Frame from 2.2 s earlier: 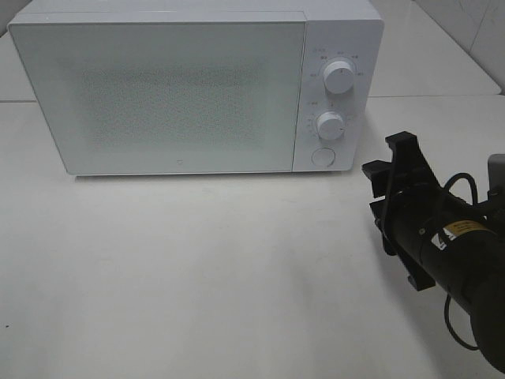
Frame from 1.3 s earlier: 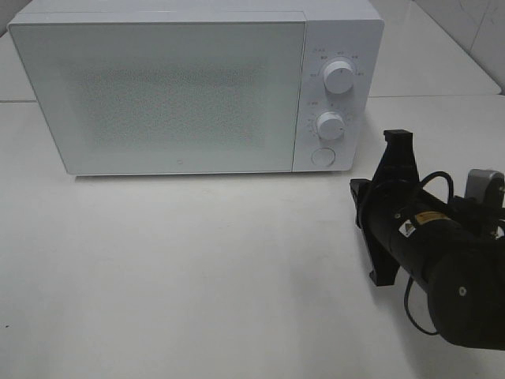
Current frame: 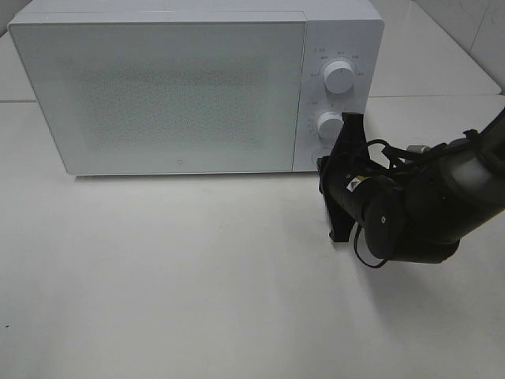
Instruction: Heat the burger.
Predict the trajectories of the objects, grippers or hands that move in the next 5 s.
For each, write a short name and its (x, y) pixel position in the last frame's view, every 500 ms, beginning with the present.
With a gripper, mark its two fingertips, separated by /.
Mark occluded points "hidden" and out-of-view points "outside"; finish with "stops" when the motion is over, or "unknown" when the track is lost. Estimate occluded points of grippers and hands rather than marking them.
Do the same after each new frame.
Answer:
white microwave door: (164, 97) (164, 97) (164, 97) (164, 97) (164, 97) (145, 130) (123, 158) (103, 172) (99, 175) stops
right gripper: (320, 159)/(320, 166) (324, 158)/(324, 164) (317, 158)/(318, 163) (318, 155)/(319, 160) (318, 154)/(319, 159) (318, 153)/(319, 159) (318, 152)/(319, 157) (319, 151)/(320, 157) (321, 166)/(323, 172) (323, 185)/(326, 191) (321, 207)/(324, 212)

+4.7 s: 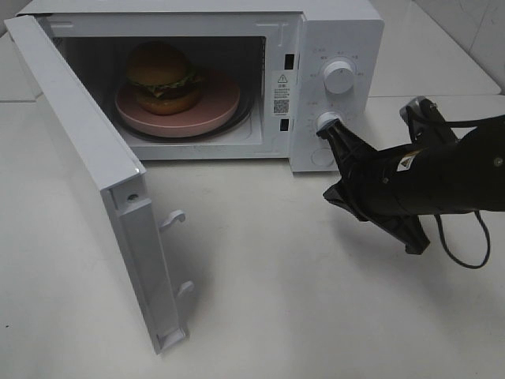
right gripper: (324, 193)/(327, 198) (320, 200)/(336, 215) (341, 196)/(380, 221) (378, 210)/(417, 221) (379, 220)/(415, 213) (333, 196)/(363, 187) (284, 169)/(308, 160) (252, 151)/(272, 139) (231, 149)/(244, 127) (215, 152)/(223, 118) (204, 152)/(211, 113)

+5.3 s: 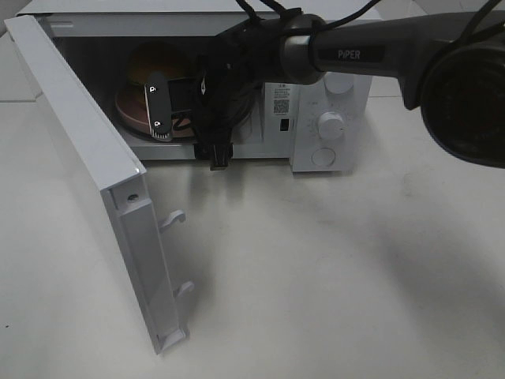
pink plate: (178, 102) (184, 101) (193, 105) (193, 115) (192, 126) (204, 133) (235, 143) (276, 155) (324, 171) (384, 192) (454, 170)
burger: (163, 79) (168, 78) (174, 81) (170, 94) (166, 107) (179, 113) (209, 119) (248, 124) (290, 132) (342, 146) (425, 118)
right gripper: (199, 152)/(207, 111) (197, 140)/(203, 115) (205, 139)/(206, 127) (215, 148)/(213, 137) (226, 154)/(224, 145) (249, 164)/(245, 155) (284, 186)/(279, 175) (325, 214)/(319, 200) (371, 244)/(363, 227) (429, 273)/(421, 253) (477, 255)/(472, 234)

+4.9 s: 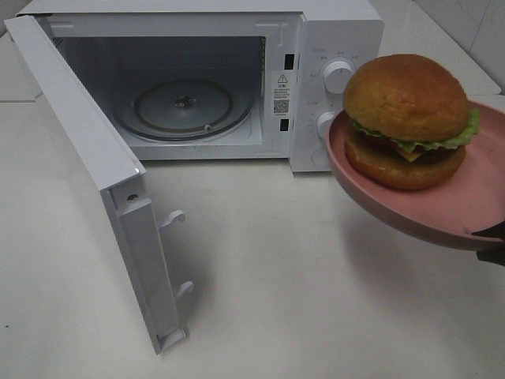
pink plate: (443, 174) (495, 151) hidden hidden hidden hidden (503, 268) stops
burger: (409, 122) (489, 101) hidden hidden hidden hidden hidden hidden hidden hidden hidden
right gripper: (477, 255)/(472, 234) outside outside outside outside outside (486, 296)/(498, 280) (479, 295)/(500, 276) (469, 282)/(502, 265) (473, 280)/(503, 265) (477, 278)/(503, 265)

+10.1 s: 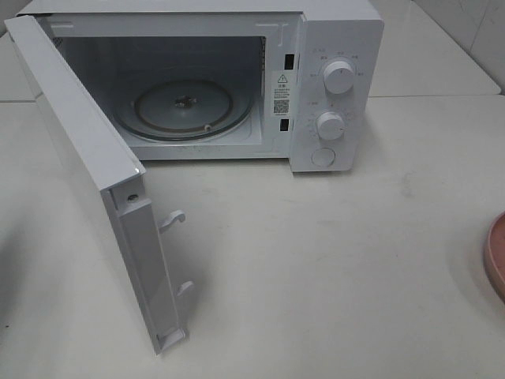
white microwave door: (99, 175) (99, 175) (113, 165) (147, 137) (162, 116) (164, 104) (165, 98) stops
left gripper: outside outside (53, 121)/(59, 168) (94, 111)/(109, 146) (140, 108)/(163, 132) (188, 106)/(216, 123) (213, 108)/(243, 121) (223, 113)/(253, 124) (234, 119)/(252, 139) (197, 172)/(167, 182) (134, 230)/(52, 220)

